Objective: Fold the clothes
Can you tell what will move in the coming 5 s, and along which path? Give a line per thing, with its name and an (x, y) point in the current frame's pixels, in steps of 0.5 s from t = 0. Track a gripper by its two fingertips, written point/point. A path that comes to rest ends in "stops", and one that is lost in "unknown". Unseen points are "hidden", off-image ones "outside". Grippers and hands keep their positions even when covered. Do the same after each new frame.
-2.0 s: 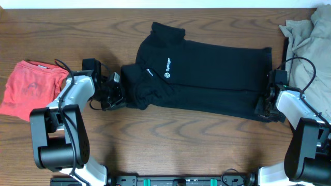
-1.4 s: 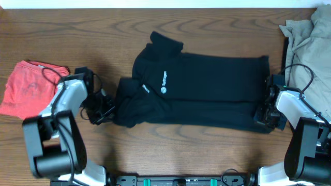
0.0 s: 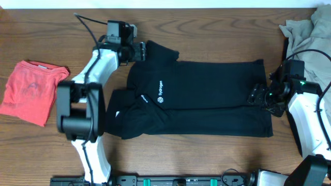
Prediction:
black T-shirt with white logo: (189, 98) (189, 98) (189, 98) (189, 98) (189, 98) (189, 98) (189, 99) (189, 100) (186, 108) stops
robot's left gripper: (132, 50)/(148, 50) (145, 51)/(153, 52) (149, 56)/(150, 56) (153, 53)/(154, 53) (152, 60)/(153, 60) (151, 63)/(152, 63) (151, 63)/(152, 63) (144, 67)/(145, 67) (135, 90)/(135, 90) (123, 84)/(135, 83) (135, 89)/(147, 88)
robot's right gripper: (248, 98)/(265, 107) (244, 96)/(261, 104) (251, 74)/(265, 81) (254, 63)/(269, 68) (252, 62)/(266, 67) (253, 56)/(266, 61) (260, 61)/(260, 61) (267, 71)/(267, 71) (268, 100)/(268, 100) (269, 104)/(269, 104) (268, 103)/(268, 103)

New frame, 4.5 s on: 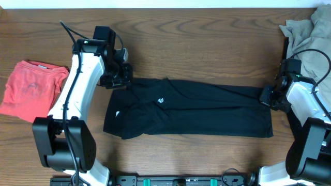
robot's left gripper: (123, 84)/(135, 83) (135, 89)/(147, 88) (144, 90)/(145, 90) (135, 78)/(136, 78) (128, 94)/(128, 94) (126, 108)/(126, 108) (123, 101)/(133, 100) (129, 100)/(140, 99) (131, 106)/(141, 105) (130, 120)/(130, 120) (125, 105)/(132, 104)
robot's right gripper: (269, 104)/(269, 104) (268, 103)/(268, 103) (268, 103)/(268, 103) (268, 101)/(268, 101) (270, 110)/(270, 110) (276, 113)/(276, 113) (273, 113)/(282, 117) (268, 113)/(279, 117) (269, 113)/(282, 118) (269, 113)/(282, 118) (262, 114)/(277, 119)

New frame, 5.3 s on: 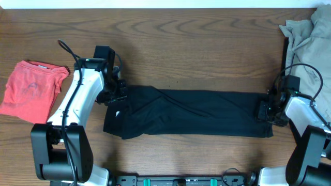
black T-shirt with white logo: (186, 112) (190, 112) (190, 112) (180, 112) (173, 112) (172, 112) (170, 112) (166, 113) (161, 113) (158, 114) (158, 114)
robot's left gripper: (118, 101)/(126, 99) (118, 101)/(125, 99) (118, 101)/(125, 99) (118, 101)/(125, 99) (118, 101)/(125, 99) (118, 100)/(125, 99) (118, 100)/(125, 99) (118, 100)/(125, 99) (117, 100)/(126, 98) (114, 101)/(129, 98) (109, 100)/(129, 97)
robot's right gripper: (257, 116)/(270, 120) (264, 121)/(264, 121) (263, 103)/(263, 103) (221, 98)/(221, 98) (207, 98)/(207, 98) (190, 105)/(200, 104) (191, 105)/(203, 103) (200, 109)/(205, 109) (176, 113)/(181, 112) (167, 117)/(173, 115) (188, 103)/(199, 100)

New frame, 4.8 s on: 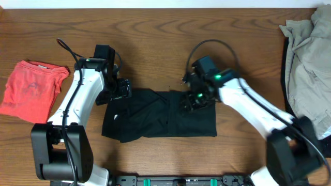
black T-shirt with white logo: (158, 114) (158, 114) (157, 111) (154, 109) (153, 107) (153, 107) (150, 106) (146, 104) (149, 104) (161, 108) (168, 113)
robot's left gripper: (109, 99)/(130, 95) (109, 112)/(129, 109) (117, 114)/(126, 112) (121, 107)/(124, 106) (98, 85)/(101, 84) (98, 95)/(113, 91) (113, 98)/(120, 97) (112, 99)/(113, 98) (111, 86)/(112, 86) (156, 96)/(157, 96) (171, 110)/(173, 110)
robot's right gripper: (181, 109)/(190, 107) (193, 103)/(204, 100) (195, 102)/(207, 99) (196, 102)/(208, 99) (211, 97)/(224, 96) (213, 96)/(226, 95) (213, 96)/(226, 96) (213, 97)/(226, 96) (215, 97)/(228, 96) (224, 97)/(237, 97) (225, 97)/(239, 97)

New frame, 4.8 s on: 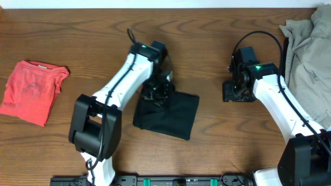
black T-shirt with white logo: (167, 112) (170, 114) (169, 113) (168, 113) (168, 113) (168, 112) (174, 110) (177, 110) (177, 110) (173, 109) (171, 108)
robot's left gripper: (166, 107)/(167, 107) (183, 112)/(186, 113) (177, 100)/(185, 103) (130, 76)/(141, 75) (135, 83)/(145, 81) (143, 87)/(153, 86) (139, 89)/(148, 88) (134, 91)/(144, 90) (159, 83)/(168, 84) (150, 90)/(158, 90) (136, 89)/(158, 88)
robot's right gripper: (225, 97)/(239, 97) (224, 96)/(239, 97) (222, 94)/(238, 95) (192, 97)/(206, 94) (190, 103)/(199, 102) (192, 103)/(192, 103) (208, 102)/(208, 102) (211, 104)/(219, 105) (221, 102)/(230, 103) stops

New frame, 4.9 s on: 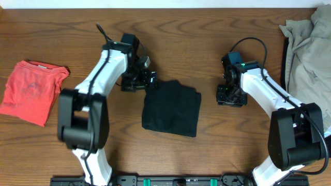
black T-shirt with white logo: (171, 108) (172, 108) (173, 109) (154, 87) (116, 81) (75, 81) (34, 81) stops
robot's left gripper: (139, 90)/(157, 89) (137, 98)/(158, 99) (155, 109)/(167, 109) (148, 93)/(150, 93) (65, 54)/(69, 53) (13, 75)/(19, 70) (6, 85)/(27, 68) (21, 76)/(41, 60) (101, 77)/(124, 71) (102, 106)/(126, 101) (94, 102)/(122, 100)
robot's right gripper: (222, 104)/(230, 105) (221, 104)/(231, 105) (221, 104)/(231, 105) (222, 105)/(231, 106) (222, 105)/(231, 106) (222, 106)/(232, 107) (222, 106)/(232, 107) (217, 97)/(229, 99) (212, 85)/(234, 88) (230, 87)/(254, 92) (236, 100)/(264, 101)

